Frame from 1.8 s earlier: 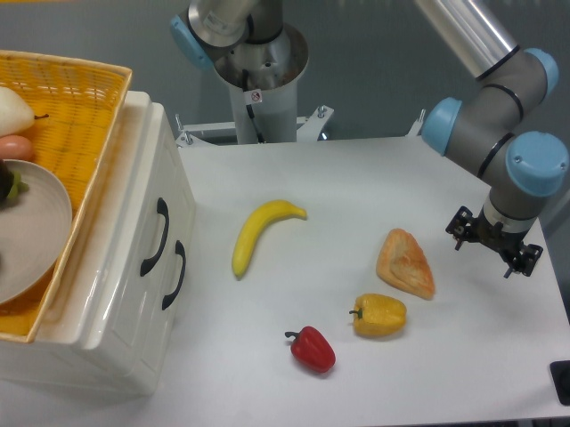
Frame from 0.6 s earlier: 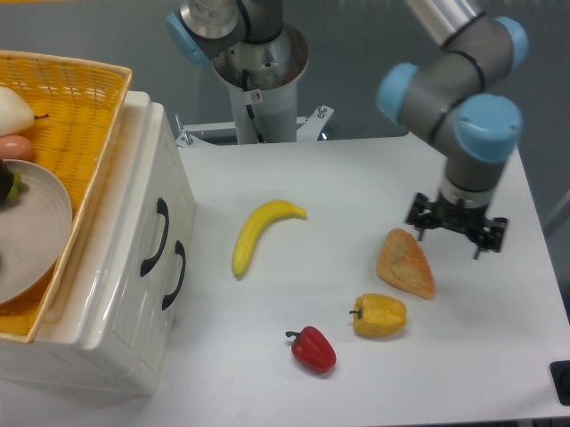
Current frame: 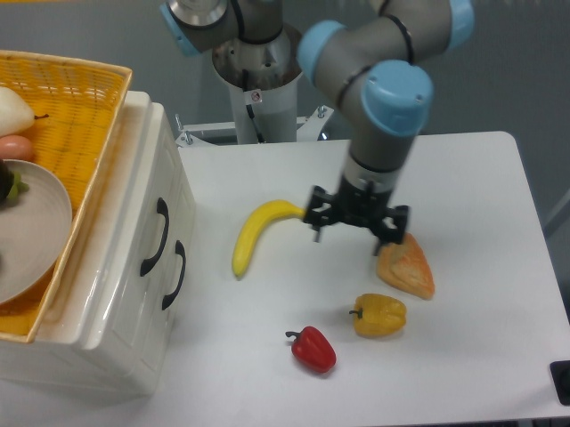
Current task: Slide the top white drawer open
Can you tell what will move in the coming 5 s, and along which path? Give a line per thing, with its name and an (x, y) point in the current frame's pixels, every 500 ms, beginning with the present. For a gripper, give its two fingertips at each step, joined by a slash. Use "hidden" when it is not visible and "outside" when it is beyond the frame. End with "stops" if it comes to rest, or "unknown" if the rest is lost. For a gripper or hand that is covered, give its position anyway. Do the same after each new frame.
white drawer with black handle: (68, 229) (68, 229) (68, 229) (68, 229) (67, 229) (65, 229) (68, 229) (73, 229) (80, 229) (89, 230) (102, 230)
gripper: (361, 253)/(307, 240) (275, 236)/(220, 221) (224, 239)/(167, 228) (210, 243)/(154, 233) (206, 245)/(151, 234) (203, 248)/(149, 238) (209, 248)/(155, 239) (217, 247)/(162, 238) (222, 249)/(168, 240) (234, 250)/(180, 241) (245, 250)/(191, 241)

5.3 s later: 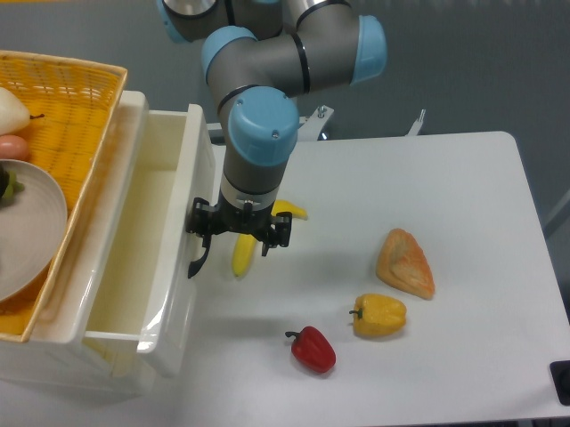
white drawer with black handle: (110, 230) (126, 231) (144, 231) (158, 231) (165, 232) (171, 232) (174, 232) (176, 233) (178, 234) stops
gripper: (255, 250)/(200, 242) (272, 251)/(218, 243) (288, 250)/(234, 242) (304, 249)/(250, 242) (308, 250)/(255, 242) (313, 250)/(260, 243) (317, 251)/(265, 244) (316, 253)/(265, 246) (318, 254)/(266, 247) (318, 252)/(267, 244) (333, 250)/(281, 241)

